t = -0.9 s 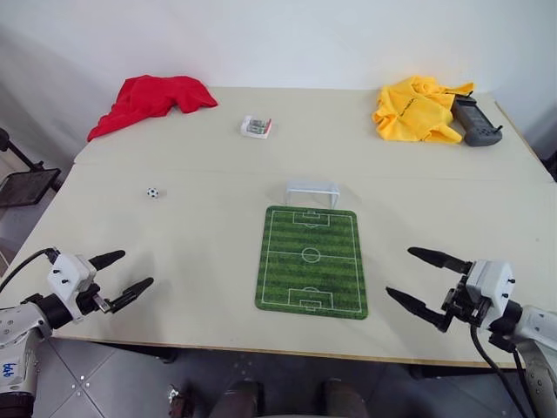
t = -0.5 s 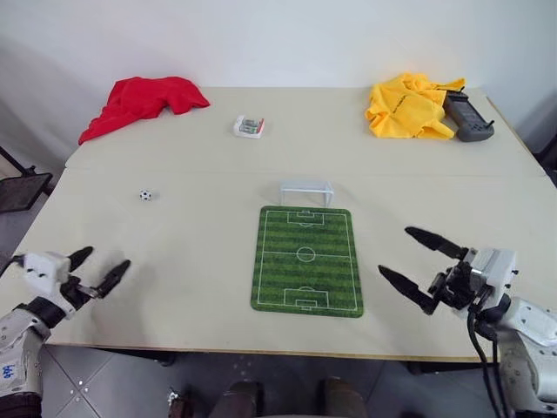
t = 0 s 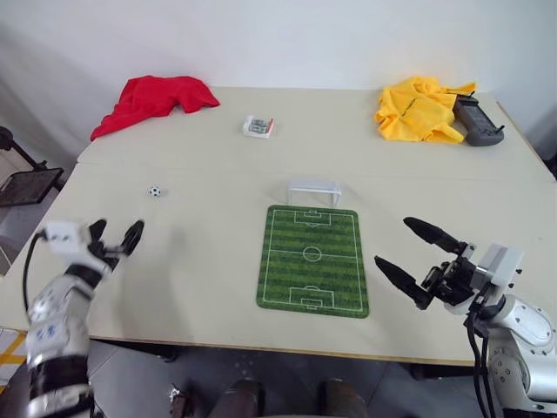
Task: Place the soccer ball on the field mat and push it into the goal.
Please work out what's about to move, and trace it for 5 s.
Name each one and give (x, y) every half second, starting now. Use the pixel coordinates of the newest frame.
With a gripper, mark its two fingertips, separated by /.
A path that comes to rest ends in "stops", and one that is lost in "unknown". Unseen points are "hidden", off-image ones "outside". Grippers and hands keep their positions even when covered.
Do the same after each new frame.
small soccer ball: (154, 192) (138, 194) hidden hidden (214, 216) (291, 297) (311, 292) (311, 293) (313, 295) (314, 297) (316, 277)
left gripper: (104, 220)/(142, 222) (122, 172)/(159, 171) (129, 186)/(166, 186) (139, 191)/(157, 192) (226, 210)/(230, 222) (304, 293)/(303, 310) (325, 286)/(325, 303) (324, 285)/(325, 308) (316, 302)/(316, 316) (319, 320)/(319, 328) (323, 291)/(324, 298)
right gripper: (403, 219)/(375, 256) (396, 225)/(368, 259) (398, 226)/(368, 259) (400, 228)/(370, 261) (422, 239)/(394, 280) (410, 298)/(406, 360) (413, 283)/(400, 338) (410, 280)/(393, 332) (408, 279)/(391, 330) (412, 281)/(394, 331) (418, 280)/(397, 326)

